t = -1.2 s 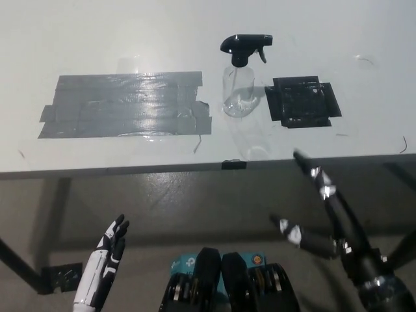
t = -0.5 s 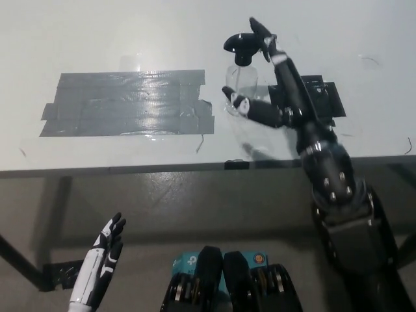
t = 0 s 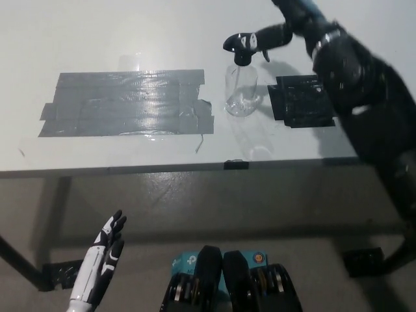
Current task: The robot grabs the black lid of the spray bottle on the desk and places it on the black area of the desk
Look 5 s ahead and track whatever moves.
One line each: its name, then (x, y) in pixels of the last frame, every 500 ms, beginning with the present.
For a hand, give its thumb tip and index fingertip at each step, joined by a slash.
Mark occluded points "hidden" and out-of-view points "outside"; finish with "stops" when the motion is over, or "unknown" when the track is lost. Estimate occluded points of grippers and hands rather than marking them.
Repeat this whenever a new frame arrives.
black spray bottle lid with tube: (247, 48) (247, 48) (247, 48) (247, 49) (247, 49) (246, 46) (246, 42) (239, 18) hidden (319, 4) (293, 45)
left robot hand: (122, 240)/(120, 211) (124, 236)/(123, 206) (139, 236)/(130, 203) (150, 235)/(135, 200) (152, 233)/(137, 198) (153, 231)/(138, 197) (157, 226)/(143, 190) (161, 223)/(148, 187) (163, 222)/(151, 185) (162, 230)/(149, 192) (161, 229)/(147, 192)
right robot hand: (235, 42)/(251, 0) (244, 59)/(231, 7) (241, 73)/(219, 21) (243, 76)/(219, 28) (254, 69)/(234, 24) (260, 54)/(250, 23) (261, 44)/(256, 23) (261, 19)/(257, 9) outside (326, 2)/(322, 0) (306, 48)/(309, 33)

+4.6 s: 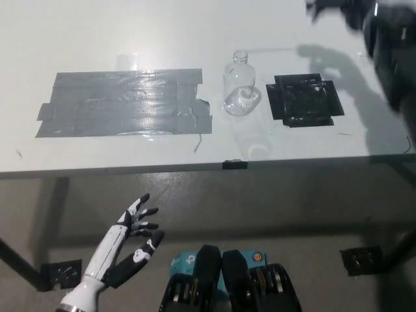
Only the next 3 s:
black spray bottle lid with tube: (319, 4) (286, 55) (265, 86) stops
left robot hand: (162, 232)/(148, 194) (161, 228)/(147, 191) (161, 222)/(147, 184) (162, 212)/(148, 174) (162, 201)/(148, 167) (152, 179)/(143, 147) (136, 157)/(134, 127)
right robot hand: (326, 2)/(322, 0) (301, 60)/(306, 41) (289, 82)/(300, 51) (299, 43)/(312, 17) (309, 48)/(321, 17) (302, 111)/(313, 47) (283, 128)/(300, 55)

